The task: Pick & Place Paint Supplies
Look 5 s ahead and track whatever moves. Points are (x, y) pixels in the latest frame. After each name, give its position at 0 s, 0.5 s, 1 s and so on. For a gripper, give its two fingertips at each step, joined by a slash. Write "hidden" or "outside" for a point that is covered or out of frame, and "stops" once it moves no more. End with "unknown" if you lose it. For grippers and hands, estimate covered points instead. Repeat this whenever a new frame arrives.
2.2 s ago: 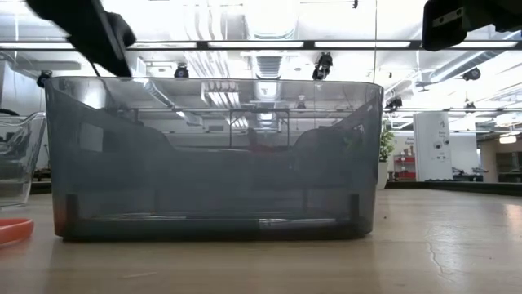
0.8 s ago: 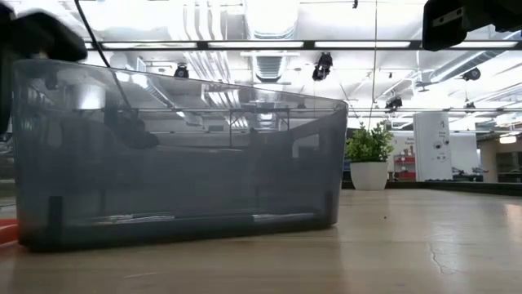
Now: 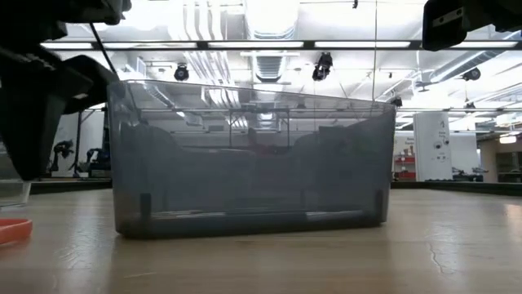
gray translucent plastic bin: (247, 160) (247, 160) (247, 160) (254, 160) stops
orange-handled scissors: (10, 231) (10, 231) (41, 222) (106, 207) (114, 207) (116, 206) (116, 206) (116, 206) (114, 206) (113, 207) (117, 206)
robot's left gripper: (40, 175)/outside outside (55, 224)/(12, 235) (110, 190)/(98, 199) (117, 182)/(108, 188) (125, 160)/(124, 160) (107, 183)/(103, 184) (92, 174)/(69, 177) (92, 205)/(67, 214) (95, 209)/(71, 217) (86, 214)/(83, 215)

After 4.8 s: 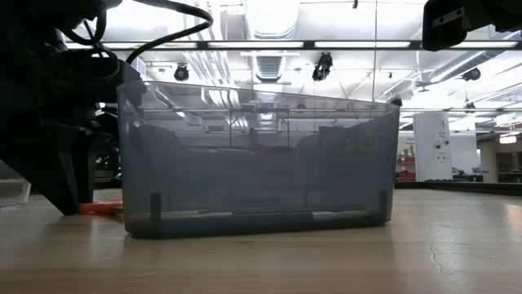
gray translucent plastic bin: (254, 160) (264, 161) stops
orange-handled scissors: (114, 207) (122, 205) (121, 198) (110, 144) (99, 89) hidden hidden hidden hidden hidden hidden
robot's left gripper: (89, 213)/(77, 216) (87, 214)/(85, 214) (85, 202)/(83, 203) (86, 160)/(85, 160) (80, 82)/(79, 81) outside outside outside (136, 82)/(145, 72) (201, 137)/(210, 133) (231, 166)/(241, 165)

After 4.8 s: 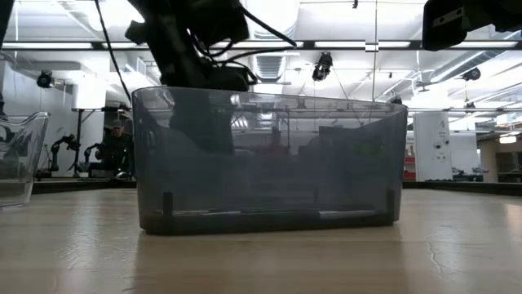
gray translucent plastic bin: (267, 161) (267, 161) (270, 154) (277, 143) (274, 160) (283, 158) stops
robot's left gripper: (221, 164)/(232, 163) (232, 175)/(242, 176) (231, 198)/(241, 202) (230, 201)/(240, 205) (233, 198)/(243, 197) (274, 177)/(284, 167) (260, 170)/(268, 162) (235, 189)/(247, 189) (226, 200)/(237, 204) (214, 205)/(224, 209) (215, 209)/(220, 210)

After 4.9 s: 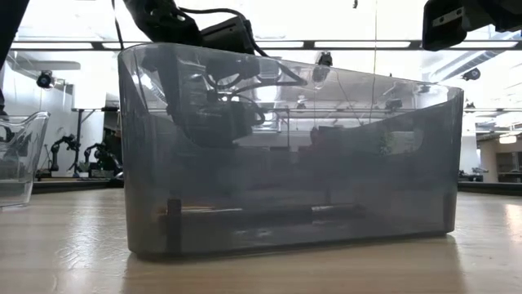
teal-handled scissors: hidden hidden hidden hidden hidden hidden hidden (39, 67) (2, 79) hidden hidden
robot's left gripper: (215, 208)/(220, 210) (219, 209)/(219, 210) (219, 209)/(220, 209) (216, 196)/(216, 196) (209, 184)/(210, 184) (180, 123)/(181, 122) (93, 85)/(93, 84) outside outside outside outside

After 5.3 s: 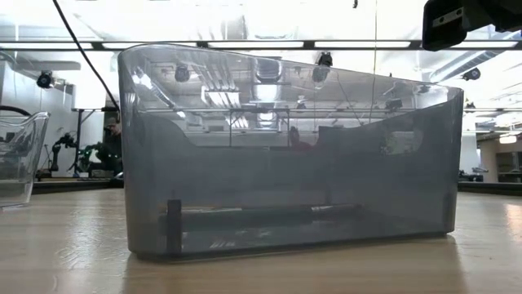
robot's left gripper: outside outside outside outside (110, 79)/(121, 73) (146, 131)/(156, 128) (147, 160)/(158, 158) (157, 163)/(167, 162) (134, 151)/(145, 151) (150, 162)/(161, 161) (181, 176)/(191, 172)

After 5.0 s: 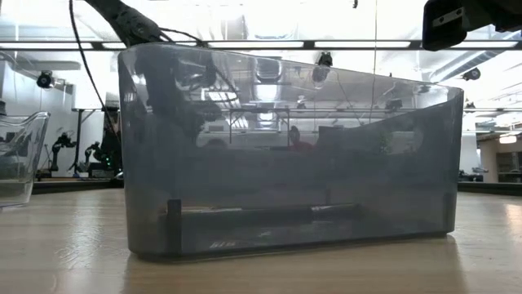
robot's left gripper: (181, 176)/(191, 172) (182, 141)/(192, 139) (157, 154)/(167, 154) (148, 168)/(159, 168) (164, 167)/(175, 165) (179, 179)/(188, 179) (176, 178)/(185, 177) (171, 189)/(180, 189) (151, 191)/(161, 192) (142, 186)/(153, 188) (162, 177)/(172, 178)

